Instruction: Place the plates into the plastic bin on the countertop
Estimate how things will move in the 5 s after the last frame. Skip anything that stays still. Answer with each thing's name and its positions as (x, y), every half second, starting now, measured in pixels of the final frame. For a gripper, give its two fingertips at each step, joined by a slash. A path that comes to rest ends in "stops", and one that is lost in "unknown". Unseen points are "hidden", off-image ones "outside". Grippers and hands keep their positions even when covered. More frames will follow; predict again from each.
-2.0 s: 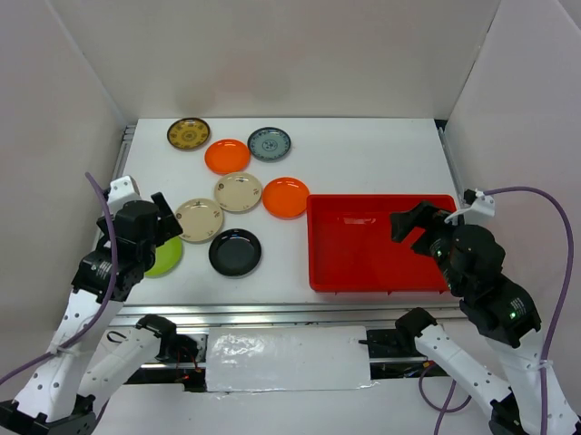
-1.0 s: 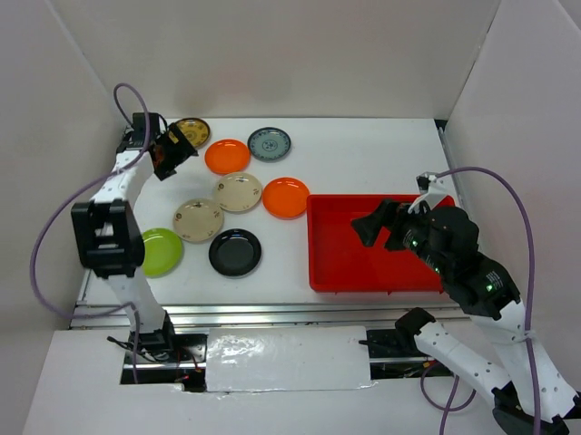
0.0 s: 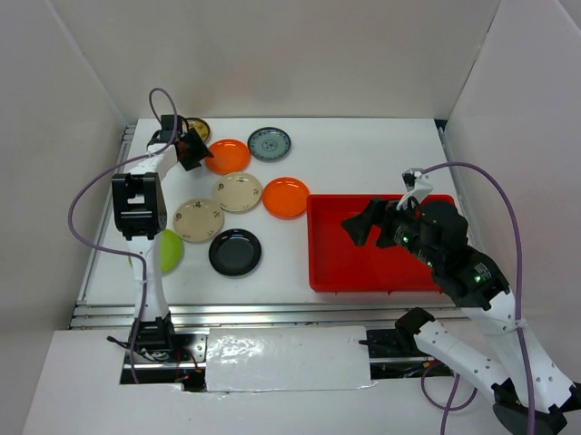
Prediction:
orange plate: (227, 157) (229, 155) (246, 159) (318, 170) (346, 212) (348, 230) stops
robot's left gripper: (199, 165)/(212, 155) (207, 160)/(207, 160) (191, 141)/(191, 141) (303, 170)/(303, 170) (337, 212)/(337, 212) (322, 211)/(344, 212) (266, 160)/(297, 154) (190, 173)/(207, 154) (176, 165)/(185, 141) (172, 153)/(177, 138) (177, 153)/(177, 153)
robot's right gripper: (342, 221)/(371, 218) (342, 221)/(371, 218) (344, 220)/(373, 217) (388, 203)/(413, 213) (401, 201)/(423, 213) (393, 203)/(416, 214) (377, 206)/(402, 213) (336, 226)/(359, 223) (329, 227)/(349, 222) (328, 223)/(347, 217) (331, 220)/(352, 212)

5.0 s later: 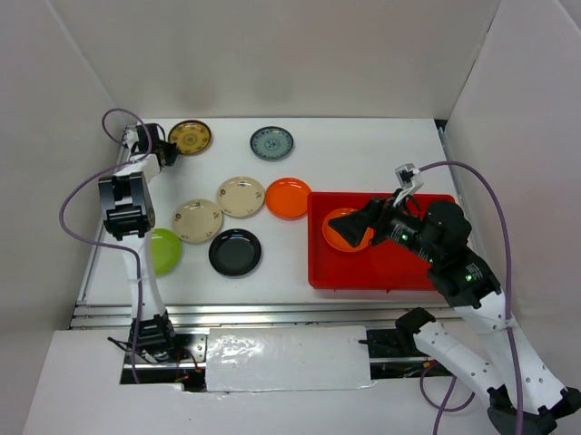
yellow patterned plate: (190, 137) (234, 81) (338, 202) (344, 224) (346, 232) stops
blue patterned plate: (271, 143) (271, 143) (271, 143) (271, 143) (271, 143) (271, 143) (272, 143) (276, 143) (283, 148) (313, 143) (342, 209)
robot's left gripper: (177, 150)/(177, 150) (201, 99)/(201, 99) (315, 191)/(316, 191) (321, 210)/(336, 209) (287, 169)/(317, 164) (220, 142)/(240, 129) (238, 146)/(253, 132) (256, 148)/(261, 143) (250, 146)/(250, 146) (276, 121)/(276, 121) (323, 208)/(323, 208)
robot's right gripper: (331, 221)/(352, 213) (339, 211)/(362, 207) (389, 204)/(410, 208) (390, 207)/(411, 213) (383, 208)/(405, 212) (347, 220)/(368, 220) (341, 223)/(360, 222) (349, 225)/(368, 222) (353, 225)/(372, 222) (360, 223)/(379, 221) (377, 224)/(397, 222)

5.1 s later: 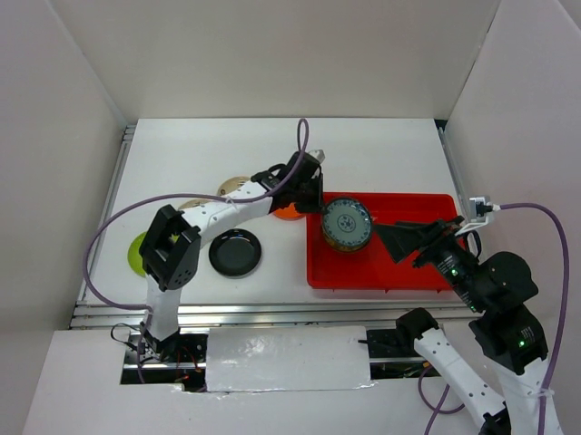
lime green plate: (155, 252) (155, 252) (155, 252) (155, 252) (155, 252) (155, 252) (155, 251) (146, 238) (138, 214) (249, 174) (342, 204)
robot's left gripper: (324, 209)/(324, 209) (316, 215)/(344, 216) (196, 188)/(223, 170) (112, 253)/(127, 222) (127, 278)/(139, 246) (136, 286)/(145, 255) (140, 286)/(147, 256) (141, 270)/(142, 265) (119, 240)/(119, 237) (218, 180)/(220, 179) (317, 197)/(319, 196)
robot's right gripper: (377, 224)/(397, 222) (376, 225)/(396, 223) (352, 223)/(372, 221) (324, 224)/(342, 222) (322, 232)/(338, 225) (321, 234)/(335, 226) (321, 233)/(334, 225) (322, 231)/(336, 223) (327, 224)/(343, 219) (368, 192)/(391, 198) (391, 194)/(417, 206)

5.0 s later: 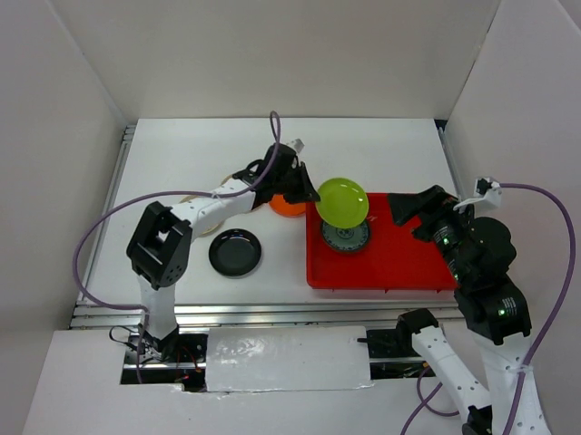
lime green plate: (342, 203) (348, 219) (345, 227) (344, 228) (344, 228) (344, 228) (344, 228) (344, 228) (344, 228) hidden hidden
beige floral plate: (200, 214) (200, 214) (200, 214) hidden (200, 214) (199, 213) (192, 202) (209, 178) (326, 203) (344, 224) (345, 227)
robot's left gripper: (317, 197)/(320, 196) (331, 214)/(334, 214) (312, 214)/(341, 211) (197, 191)/(220, 169) (165, 231)/(178, 205) (177, 233)/(183, 220) (172, 231)/(172, 228) (192, 175)/(193, 173) (309, 196)/(311, 195) (314, 207)/(328, 205) (240, 173)/(267, 159)
robot's right gripper: (391, 194)/(417, 206) (388, 197)/(414, 208) (382, 202)/(406, 210) (371, 205)/(395, 211) (358, 207)/(380, 211) (358, 208)/(379, 211) (358, 208)/(379, 211) (360, 204)/(382, 210) (389, 194)/(412, 206) (387, 199)/(410, 210) (377, 204)/(400, 213)

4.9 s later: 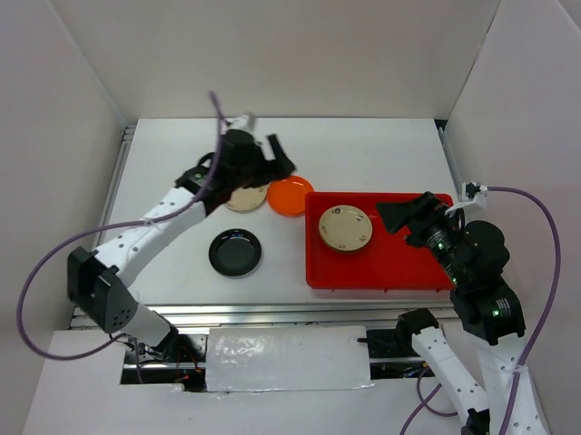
beige floral plate: (243, 191) (243, 191) (243, 191) (233, 168) (314, 200) (350, 221) (345, 227) stops
orange plate: (290, 195) (290, 195) (290, 195) (290, 195) (290, 195) (290, 195) (290, 195) (290, 195) (290, 195) (290, 190) (253, 185)
robot's left gripper: (265, 175)/(293, 166) (204, 207)/(224, 188) (219, 197)/(224, 192) (197, 189)/(197, 189) (303, 185)/(303, 185) (328, 207)/(328, 207) (314, 201)/(344, 202) (235, 175)/(261, 165) (253, 188)/(273, 179) (268, 187)/(272, 185) (228, 190)/(229, 190)
robot's right gripper: (379, 203)/(402, 212) (363, 210)/(384, 214) (361, 210)/(382, 213) (359, 207)/(381, 211) (376, 197)/(398, 204) (381, 200)/(403, 206) (380, 201)/(402, 207) (370, 207)/(391, 211) (363, 209)/(385, 210) stops

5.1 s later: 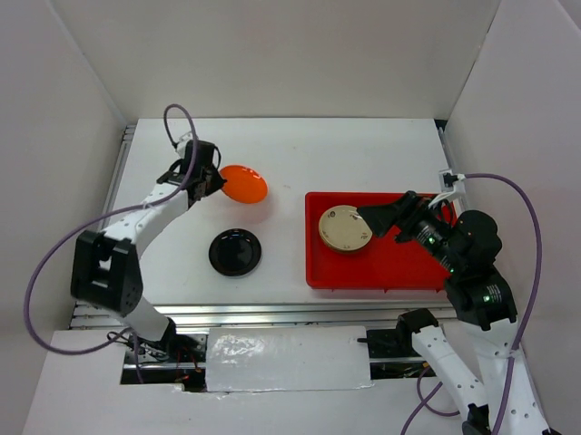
orange plate: (242, 184) (310, 186) (346, 225) stops
black plate: (235, 252) (235, 252) (235, 252) (235, 252) (235, 252) (235, 252) (228, 248) (255, 195) (334, 213) (345, 225) (346, 226)
robot's left gripper: (219, 182)/(220, 182) (294, 177)/(295, 176) (319, 207)/(332, 207) (259, 184)/(290, 175) (170, 267)/(190, 243) (200, 262)/(219, 245) (208, 257)/(208, 257) (222, 199)/(222, 199) (314, 204)/(315, 204) (307, 205)/(336, 206) (161, 197)/(197, 185)
robot's right gripper: (360, 207)/(382, 208) (365, 205)/(386, 208) (372, 206)/(394, 210) (368, 208)/(390, 210) (356, 211)/(376, 213) (352, 210)/(371, 212) (352, 210)/(371, 211) (358, 202)/(379, 208) (414, 183)/(439, 202) (398, 190)/(429, 202) (411, 204)/(448, 212)

